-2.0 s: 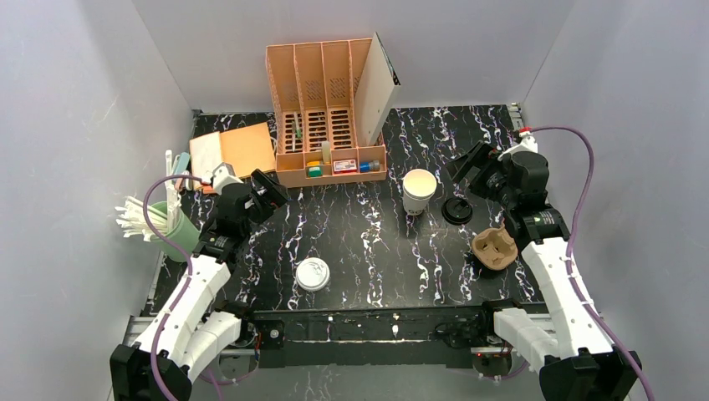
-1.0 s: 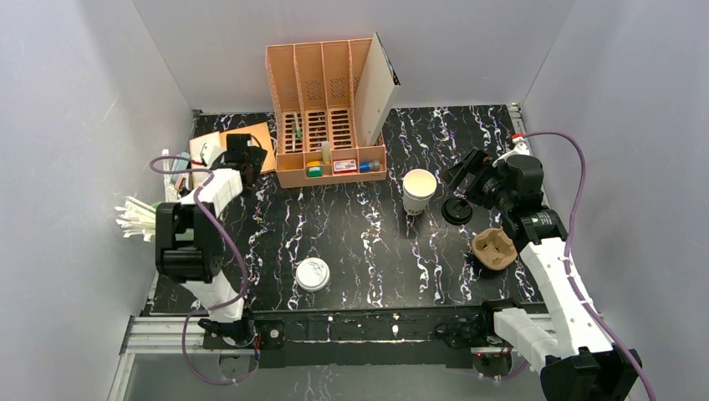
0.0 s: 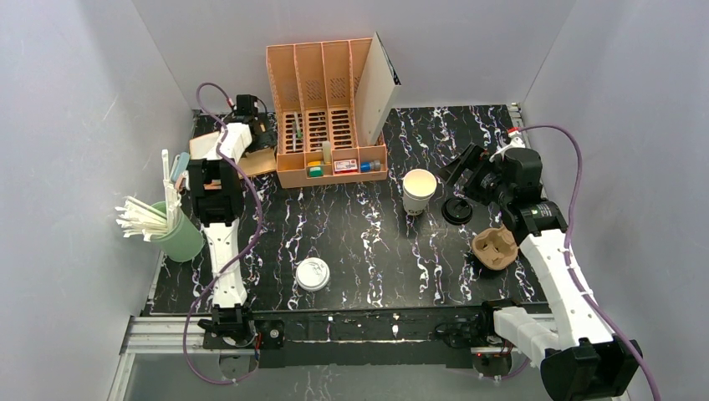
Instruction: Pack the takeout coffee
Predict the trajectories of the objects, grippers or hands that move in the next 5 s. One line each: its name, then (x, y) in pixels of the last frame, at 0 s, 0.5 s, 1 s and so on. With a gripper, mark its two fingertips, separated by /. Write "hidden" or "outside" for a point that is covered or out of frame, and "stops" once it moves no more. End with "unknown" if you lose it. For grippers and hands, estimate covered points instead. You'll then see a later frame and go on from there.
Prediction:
orange paper bag: (234, 154) (233, 156) (232, 157) (231, 158) (230, 158) (230, 158) (229, 157) (227, 150) (223, 136) (273, 124) (332, 140)
left gripper: (267, 132)/(261, 144) (267, 134)/(263, 146) (267, 136)/(265, 147) (267, 137)/(266, 151) (265, 137)/(265, 159) (264, 136)/(264, 166) (266, 136)/(266, 167) (263, 127)/(263, 151) (248, 109)/(247, 118) (271, 93)/(269, 98) (329, 122)/(326, 128)
right gripper: (438, 172)/(453, 188) (437, 171)/(453, 187) (437, 170)/(452, 187) (436, 170)/(452, 186) (436, 170)/(452, 186) (436, 170)/(452, 186) (436, 170)/(452, 186) (436, 170)/(452, 186) (436, 170)/(452, 186) (431, 161)/(447, 177) (422, 152)/(443, 168)

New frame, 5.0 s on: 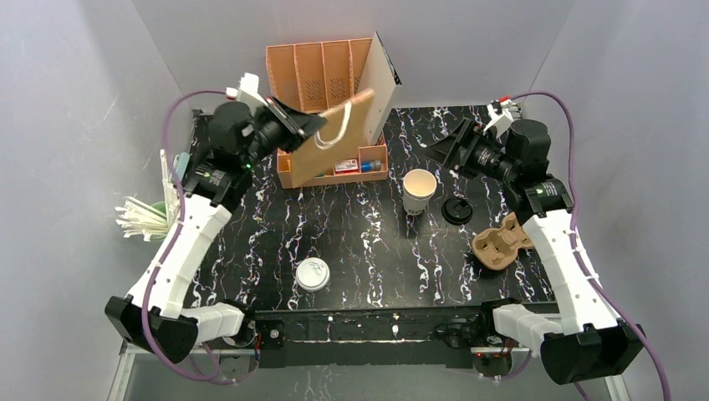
orange paper bag: (331, 137) (343, 192) (354, 192) (359, 192) (365, 193) (365, 194) (358, 222) (358, 232) (355, 224) (351, 213) (353, 208)
left gripper: (327, 119)/(323, 124) (366, 182)/(363, 188) (371, 194)/(368, 199) (371, 194)/(368, 199) (371, 194)/(368, 199) (372, 192)/(352, 204) (354, 215)/(342, 226) (350, 227)/(341, 232) (338, 223)/(331, 227) (324, 214)/(319, 220) (319, 213)/(314, 218)
right gripper: (422, 151)/(443, 167) (417, 175)/(441, 189) (389, 189)/(414, 205) (388, 185)/(405, 204) (388, 180)/(396, 201) (387, 178)/(392, 185) (384, 202)/(388, 206) (386, 211)/(390, 215) (392, 205)/(397, 213) (398, 196)/(405, 210) (398, 192)/(411, 205)

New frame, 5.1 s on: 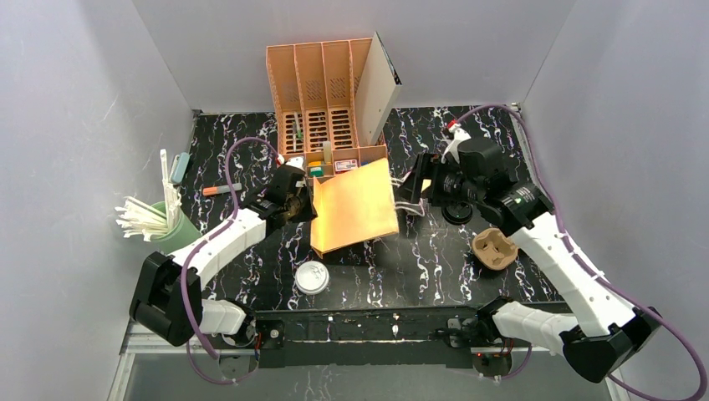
orange paper bag: (353, 207) (356, 219) (356, 224) (358, 225) (358, 224) (360, 222) (361, 220) (366, 216) (381, 209) stops
left gripper: (318, 213)/(314, 218) (317, 214)/(312, 219) (319, 214)/(314, 221) (321, 215)/(316, 222) (322, 215)/(316, 222) (323, 215)/(317, 222) (324, 215)/(318, 222) (322, 216)/(315, 224) (316, 225)/(307, 232) (327, 220)/(317, 227) (344, 210)/(334, 217)
right gripper: (398, 192)/(412, 204) (389, 188)/(406, 196) (395, 220)/(409, 227) (394, 222)/(408, 232) (392, 224)/(405, 233) (390, 223)/(400, 230) (388, 223)/(396, 227) (391, 218)/(397, 222) (396, 209)/(401, 213) stops

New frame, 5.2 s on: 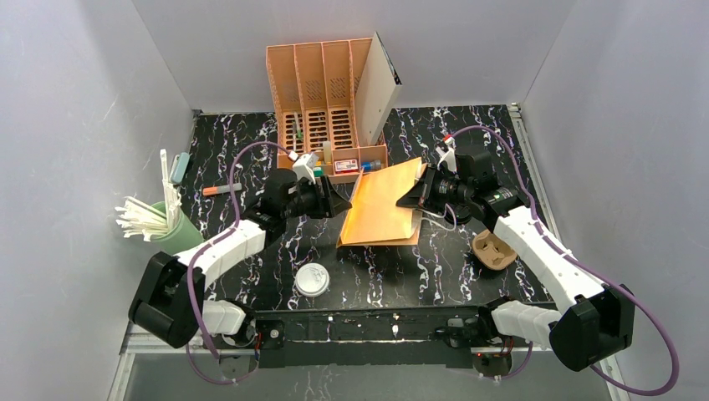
orange paper bag: (382, 205) (382, 206) (381, 207) (380, 207) (374, 198) (370, 202) (365, 206) (359, 208) (354, 210) (358, 212) (362, 214)
left gripper: (352, 205)/(342, 212) (347, 209)/(339, 215) (342, 213)/(335, 218) (340, 215)/(334, 219) (341, 218)/(334, 223) (348, 194)/(334, 205) (355, 181)/(339, 194) (360, 174)/(344, 188) (366, 167)/(350, 181) (363, 167)/(351, 178) (359, 167)/(351, 175)
right gripper: (395, 203)/(401, 207) (397, 203)/(402, 208) (398, 204)/(404, 208) (397, 202)/(403, 206) (383, 195)/(388, 198) (375, 199)/(380, 202) (369, 201)/(374, 205) (362, 203)/(368, 207) (356, 204)/(363, 208) (351, 200)/(363, 209) (347, 197)/(364, 209)

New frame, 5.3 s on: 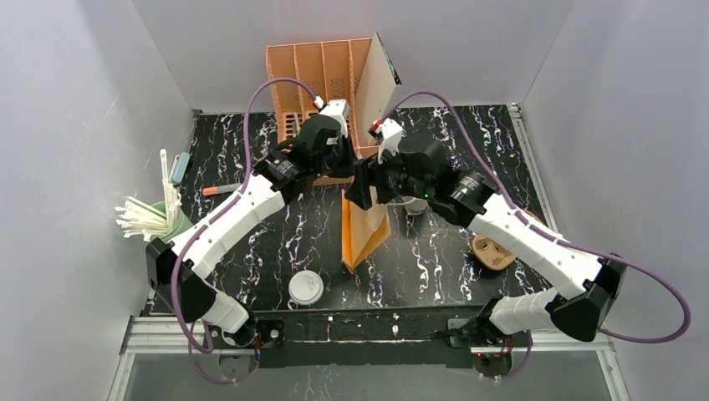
orange paper bag: (364, 215) (362, 209) (359, 206) (356, 203) (348, 199) stops
left gripper: (357, 167)/(351, 174) (358, 164)/(353, 171) (356, 163)/(352, 170) (353, 163)/(349, 170) (354, 164)/(349, 171) (361, 172)/(348, 184) (368, 181)/(346, 197) (385, 199)/(359, 222) (407, 224)/(381, 256) (358, 216)/(342, 238) (310, 208)/(303, 221)
right gripper: (345, 195)/(364, 209) (359, 176)/(378, 193) (367, 175)/(383, 190) (354, 175)/(372, 190) (351, 182)/(366, 192) (360, 183)/(370, 190) (368, 184)/(374, 189) stops

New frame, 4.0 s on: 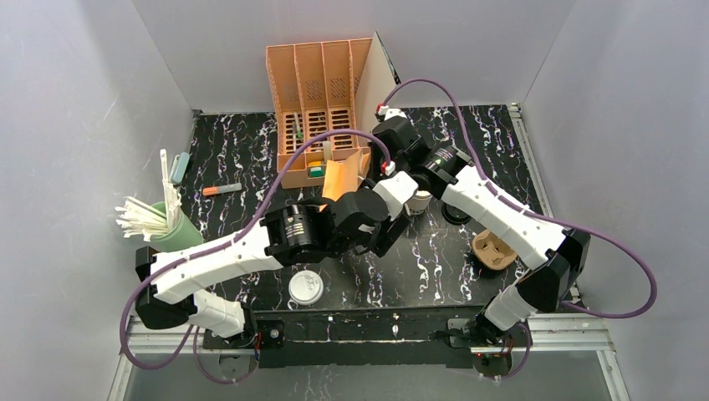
left gripper: (408, 224)/(381, 256) (359, 216)/(342, 238) (310, 208)/(303, 221) (318, 191)/(312, 197) (329, 186)/(319, 192) (327, 169)/(315, 179) (367, 181)/(345, 193) (361, 195)/(349, 206) (350, 203)/(341, 207) (349, 205)/(341, 208) (347, 189)/(340, 195)

